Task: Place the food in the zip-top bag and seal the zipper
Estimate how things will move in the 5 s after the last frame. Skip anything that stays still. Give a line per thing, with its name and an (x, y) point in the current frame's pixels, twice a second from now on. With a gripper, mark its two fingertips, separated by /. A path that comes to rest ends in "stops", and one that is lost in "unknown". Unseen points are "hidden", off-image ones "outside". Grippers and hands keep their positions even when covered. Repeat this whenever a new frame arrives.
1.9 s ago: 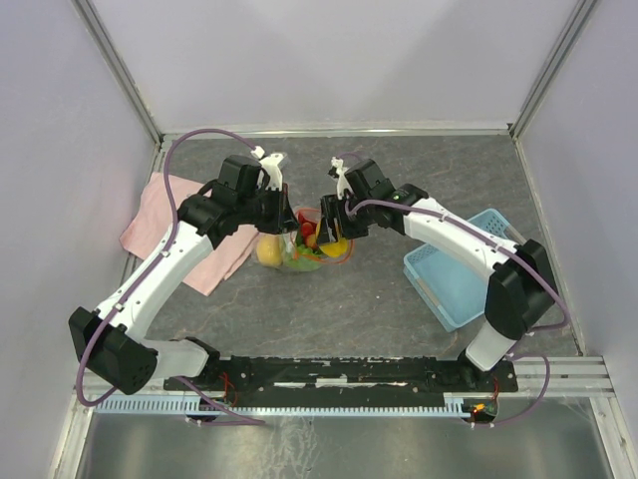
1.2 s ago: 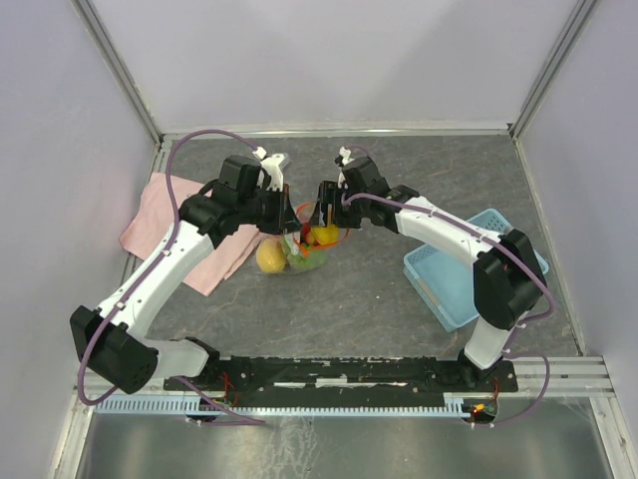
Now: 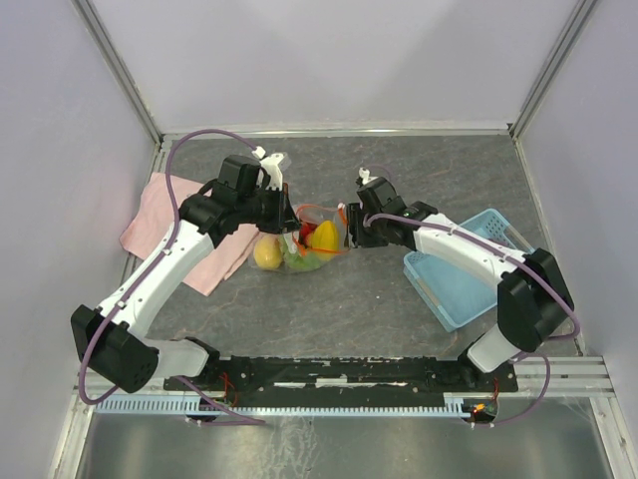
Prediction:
clear zip-top bag with orange zipper: (302, 241) (307, 239) (325, 236) (319, 237) (307, 240) (303, 242) stops
yellow star fruit: (325, 238) (328, 235) (346, 229) (342, 234) (331, 242) (327, 247) stops
bunch of red grapes: hidden hidden hidden hidden hidden (503, 265) (503, 265) (504, 265) (505, 258) (508, 251) (514, 246)
light blue plastic basket: (475, 269) (475, 269) (475, 269) (475, 269) (475, 269) (475, 269) (475, 269) (475, 269) (480, 268) (487, 267) (492, 263)
robot's right gripper: (347, 243)/(363, 242) (350, 236)/(350, 236) (365, 226)/(365, 226) (364, 222)/(364, 222) (365, 227)/(367, 227) (387, 215)/(405, 212) (444, 236)/(466, 242) (485, 238)/(503, 258) (494, 239)/(508, 262) (485, 233)/(501, 252) (487, 238)/(492, 242)

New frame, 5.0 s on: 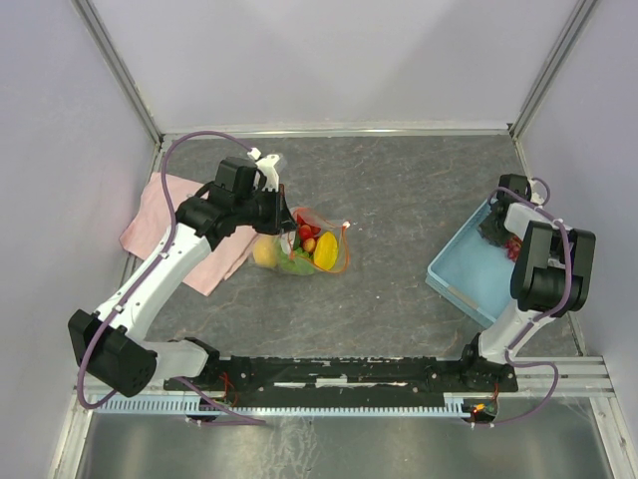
bunch of red grapes: (513, 245) (515, 248) (496, 253) (493, 251) (492, 250) (492, 252) (492, 243) (458, 225) (403, 220) (352, 245) (326, 250)
robot's right gripper: (487, 237)/(493, 242) (487, 242)/(487, 242) (469, 257)/(473, 259) (482, 241)/(505, 259) (486, 243)/(507, 262) (487, 247)/(497, 257) (493, 239)/(498, 243) (457, 222)/(462, 224) (400, 222)/(405, 222) (347, 252)/(349, 249) (323, 263)/(325, 260)

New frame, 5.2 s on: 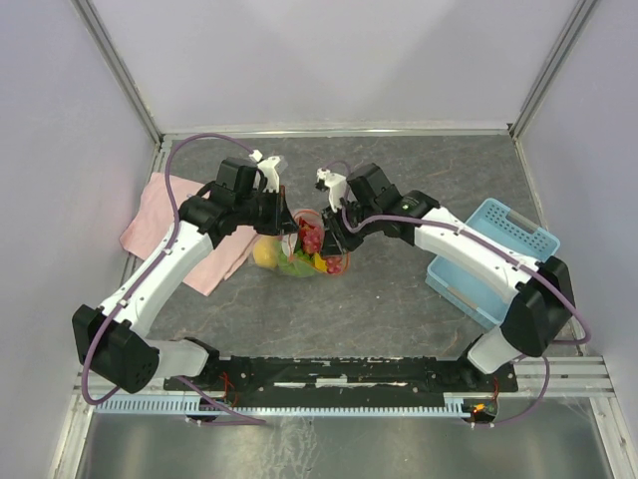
clear zip-top bag with orange zipper: (301, 244) (301, 243) (301, 243) (301, 243) (302, 243) (302, 244) (303, 246) (303, 247) (304, 249) (315, 246) (320, 245)
yellow star fruit: (325, 253) (326, 252) (327, 251) (328, 250) (329, 250) (329, 251) (330, 254) (330, 256) (331, 259) (338, 258) (341, 256)
bunch of red grapes: (321, 247) (317, 232) (310, 234) (309, 238) (310, 238) (309, 238) (310, 240) (311, 242) (313, 243) (319, 242) (321, 240)
robot's left gripper: (298, 229)/(298, 229) (300, 229)/(300, 229) (301, 229)/(301, 229) (301, 230)/(301, 230) (300, 231)/(300, 231) (298, 231)/(298, 231) (299, 233)/(299, 233) (300, 235)/(300, 235) (301, 235)/(301, 235) (293, 229)/(298, 230) (288, 240)/(296, 242)
robot's right gripper: (322, 252)/(325, 250) (316, 231)/(320, 231) (300, 227)/(308, 229) (305, 229)/(321, 230) (342, 231)/(358, 219) (359, 249)/(367, 227) (350, 248)/(349, 228) (344, 245)/(342, 226) (344, 240)/(344, 240) (356, 234)/(356, 234) (361, 231)/(361, 231)

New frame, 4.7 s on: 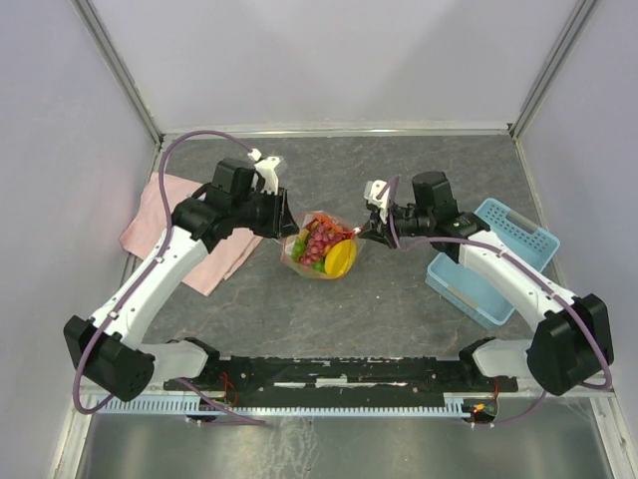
clear zip-top bag with orange zipper: (319, 245) (321, 244) (321, 245) (310, 251) (302, 259) (301, 259) (301, 259) (305, 256) (312, 251) (317, 249) (319, 250)
yellow star fruit: (340, 257) (341, 255) (339, 254) (325, 262) (312, 277) (311, 278) (311, 277) (316, 271) (326, 264) (331, 263) (332, 264)
bunch of red grapes: (321, 242) (321, 240) (319, 239) (306, 245) (298, 254) (298, 255) (297, 255) (303, 251) (312, 244) stops
robot's left gripper: (292, 229)/(298, 230) (288, 247)/(296, 248) (284, 242)/(284, 242) (273, 244)/(273, 244) (271, 243)/(271, 243) (272, 244)/(272, 244) (272, 244)/(272, 244) (263, 236)/(263, 236) (258, 233)/(261, 233) (268, 218)/(281, 221) (331, 232)/(343, 240)
robot's right gripper: (358, 234)/(358, 234) (361, 232)/(361, 232) (364, 228)/(364, 228) (363, 232)/(363, 232) (358, 259)/(361, 245) (339, 276)/(340, 254) (331, 267)/(331, 263) (342, 256)/(343, 256) (354, 235)/(354, 234) (355, 238)/(355, 238) (356, 239)/(356, 239)

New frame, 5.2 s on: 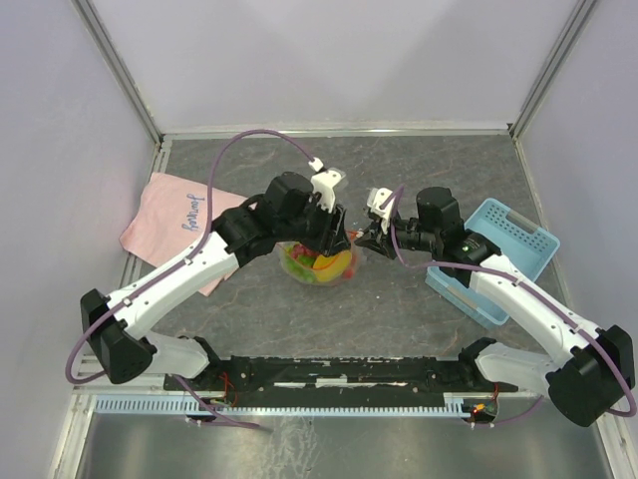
robot's left gripper: (337, 237)/(350, 245) (346, 245)/(346, 245) (341, 244)/(341, 244) (341, 244)/(341, 244) (341, 244)/(341, 244) (336, 239)/(342, 244) (336, 223)/(354, 239) (349, 229)/(357, 238) (354, 235)/(354, 235) (344, 235)/(344, 235) (338, 239)/(338, 239)
robot's right gripper: (356, 240)/(356, 239) (357, 238)/(357, 238) (363, 240)/(366, 232) (353, 241)/(357, 224) (346, 236)/(347, 229) (348, 237)/(348, 237) (351, 240)/(351, 240) (351, 241)/(351, 241) (352, 240)/(352, 240) (354, 236)/(354, 236) (355, 236)/(356, 232)

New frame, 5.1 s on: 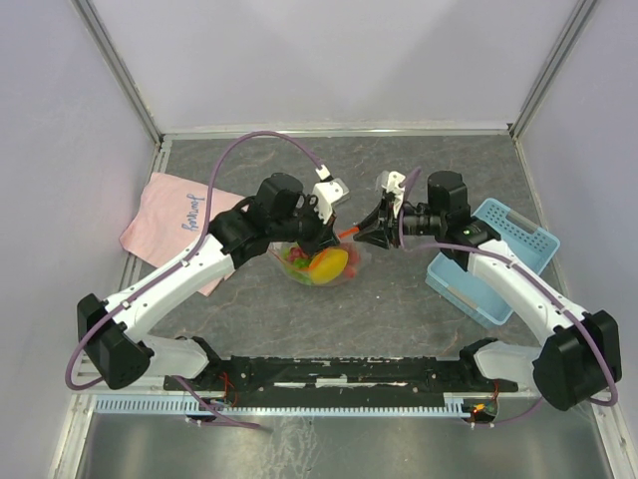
clear zip-top bag with orange zipper: (320, 255) (320, 255) (323, 257) (326, 257) (341, 249) (355, 241) (352, 240) (350, 237) (351, 237) (353, 246) (352, 308)
yellow star fruit: (328, 265) (327, 266) (331, 261) (334, 258) (349, 247) (369, 236) (366, 234) (363, 232) (364, 233) (367, 247) (372, 329)
bunch of red grapes: (305, 251) (304, 251) (315, 248) (321, 245) (328, 238) (342, 230) (339, 228) (338, 225) (340, 225) (344, 237) (357, 313)
robot's left gripper: (338, 241)/(338, 241) (338, 242)/(338, 242) (330, 234)/(330, 234) (317, 236)/(317, 236) (308, 233)/(308, 233) (304, 231)/(304, 231) (303, 229)/(303, 229) (302, 230)/(302, 230) (306, 235)/(306, 235) (295, 234)/(307, 236) (277, 232)/(301, 235)
robot's right gripper: (353, 237)/(355, 229) (341, 240)/(341, 240) (350, 228)/(350, 228) (361, 224)/(361, 224) (380, 214)/(380, 214) (403, 205)/(403, 205) (398, 203)/(398, 203) (395, 203)/(411, 198) (424, 201)/(456, 197) (464, 219)/(503, 222) (497, 228)/(539, 241)

